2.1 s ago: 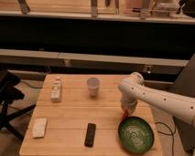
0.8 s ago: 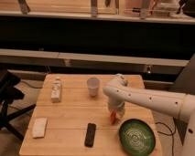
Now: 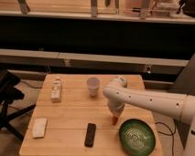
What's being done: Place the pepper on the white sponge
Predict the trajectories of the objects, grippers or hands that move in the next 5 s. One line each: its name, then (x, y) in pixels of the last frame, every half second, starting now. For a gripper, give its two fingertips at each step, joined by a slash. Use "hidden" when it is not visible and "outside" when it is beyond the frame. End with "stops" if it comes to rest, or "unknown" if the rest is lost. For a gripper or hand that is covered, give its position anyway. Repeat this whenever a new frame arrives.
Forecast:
red pepper: (116, 115) (116, 115) (116, 115) (115, 115) (115, 116) (115, 116) (114, 116) (112, 115) (111, 115) (108, 114) (104, 114)
robot's right gripper: (117, 117)/(114, 115) (111, 117)/(109, 116) (113, 119)/(101, 114) (119, 119)/(101, 110) (127, 116)/(108, 107) (124, 118)/(105, 113) (123, 118)/(105, 114) (118, 117)/(110, 115) (115, 116)/(113, 116) (111, 114)/(109, 113) (106, 113)/(104, 113)

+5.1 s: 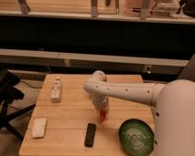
red pepper: (103, 114) (98, 113) (93, 113) (88, 113) (83, 113) (78, 113) (75, 113) (73, 114) (71, 114) (69, 115) (68, 116)
robot's right gripper: (104, 113)/(102, 113) (102, 112)/(100, 112) (96, 111)/(94, 111) (89, 109)/(87, 109) (86, 109)/(84, 110) (80, 111)/(78, 111) (77, 111)/(75, 112) (73, 114)/(71, 114) (72, 116)/(70, 117) (68, 116)/(66, 117) (64, 117)/(62, 118)

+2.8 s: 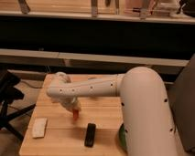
red pepper: (76, 113) (74, 113) (72, 114) (70, 115) (68, 116) (66, 116) (65, 117) (63, 118) (61, 119) (59, 119) (57, 120)
robot's right gripper: (78, 111)/(76, 111) (76, 113)/(74, 113) (72, 115)/(70, 116) (68, 116)/(66, 117) (65, 117)/(63, 117) (64, 117)/(62, 118) (62, 117)/(60, 118) (64, 117)/(57, 119) (61, 118)/(58, 118) stops

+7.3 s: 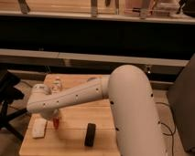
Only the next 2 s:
red pepper: (56, 121) (54, 121) (45, 124) (42, 124) (40, 124)
robot's right gripper: (59, 119)/(56, 120) (55, 119)/(54, 119) (46, 121)/(44, 122) (45, 121)/(30, 127) (50, 119)/(27, 127)

